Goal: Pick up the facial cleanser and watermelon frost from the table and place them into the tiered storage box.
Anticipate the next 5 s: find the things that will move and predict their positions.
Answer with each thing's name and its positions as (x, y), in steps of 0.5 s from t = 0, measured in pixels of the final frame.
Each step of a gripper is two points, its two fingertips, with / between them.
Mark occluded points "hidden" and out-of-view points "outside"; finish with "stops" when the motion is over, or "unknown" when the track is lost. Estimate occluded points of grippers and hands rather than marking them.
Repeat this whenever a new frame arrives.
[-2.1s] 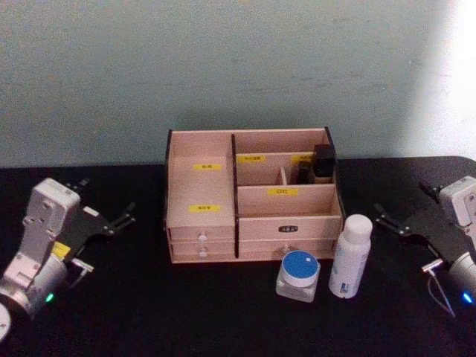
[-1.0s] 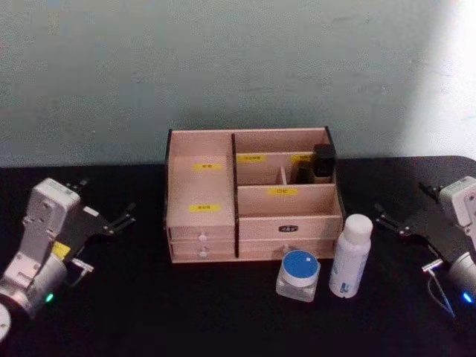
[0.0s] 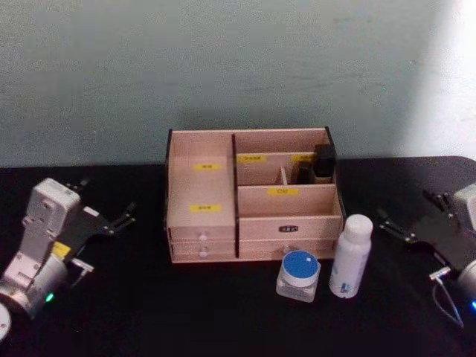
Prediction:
white bottle: (350, 257) (350, 257) (350, 257) (350, 257) (350, 257) (350, 257) (350, 257) (350, 256) (353, 232) (337, 182) (305, 145)
robot's right gripper: (384, 214)/(428, 192) (389, 256)/(431, 232) (363, 277)/(403, 251) (343, 264)/(381, 239) (330, 258)/(368, 234) (329, 257)/(367, 234) (333, 253)/(361, 236) (336, 251)/(359, 238) (343, 227)/(366, 212) (324, 167)/(347, 152) (284, 133)/(306, 119)

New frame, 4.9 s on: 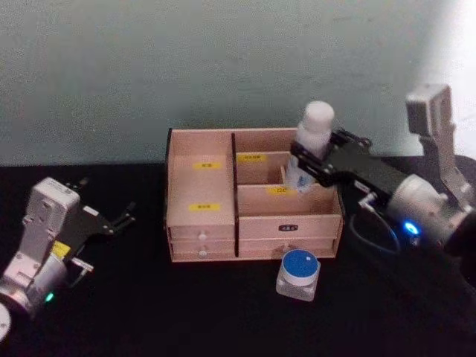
white bottle: (309, 147) (294, 141) (278, 135) (270, 141) (271, 150) (269, 158) (268, 162) stops
robot's right gripper: (293, 139)/(315, 125) (271, 128)/(292, 115) (265, 128)/(286, 117) (258, 136)/(279, 124) (259, 144)/(279, 133) (258, 153)/(277, 142) (257, 157)/(277, 145) (254, 159)/(281, 143) (251, 160)/(284, 142) (259, 135)/(295, 114) (283, 183)/(317, 156)

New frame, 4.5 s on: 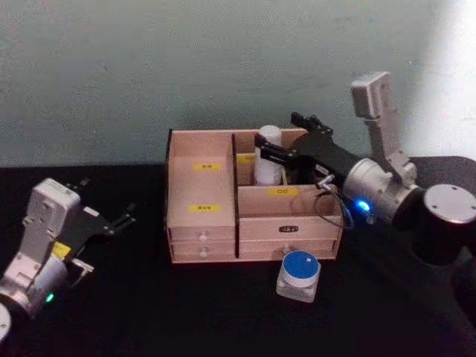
clear jar with blue lid: (298, 276) (298, 276) (298, 276) (298, 276) (298, 276) (298, 276) (298, 276) (298, 276) (298, 276) (293, 268) (274, 235)
robot's right gripper: (261, 134)/(297, 112) (284, 189)/(319, 161) (298, 264)/(330, 234) (296, 282)/(326, 250) (289, 278)/(319, 247) (284, 279)/(313, 247) (283, 280)/(312, 249) (286, 276)/(309, 251) (287, 275)/(308, 252) (284, 269)/(305, 244) (262, 233)/(283, 206)

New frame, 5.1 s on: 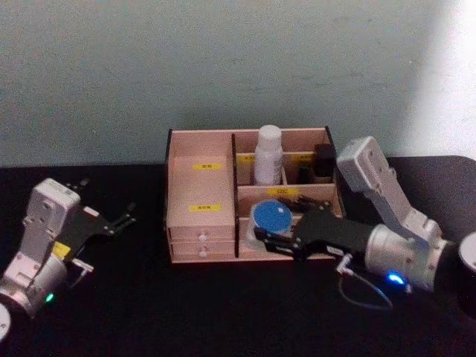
clear jar with blue lid: (269, 227) (249, 209) (228, 191) (207, 173) (207, 176) (207, 180) stops
robot's right gripper: (257, 224)/(278, 197) (228, 180)/(250, 157) (202, 165)/(223, 143) (196, 170)/(217, 150) (198, 176)/(219, 157) (197, 178)/(218, 159) (196, 179)/(220, 158) (194, 182)/(223, 156) (195, 154)/(226, 128) (246, 100)/(285, 77) (348, 104)/(394, 93)

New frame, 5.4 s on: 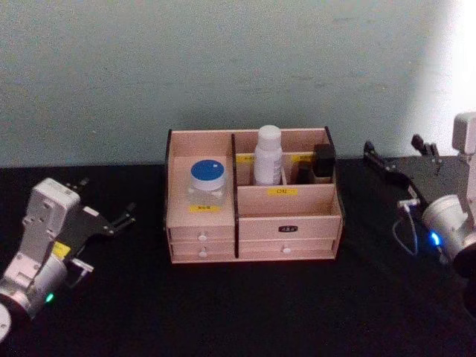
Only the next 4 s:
robot's right gripper: (370, 148)/(416, 141) (362, 176)/(406, 169) stops

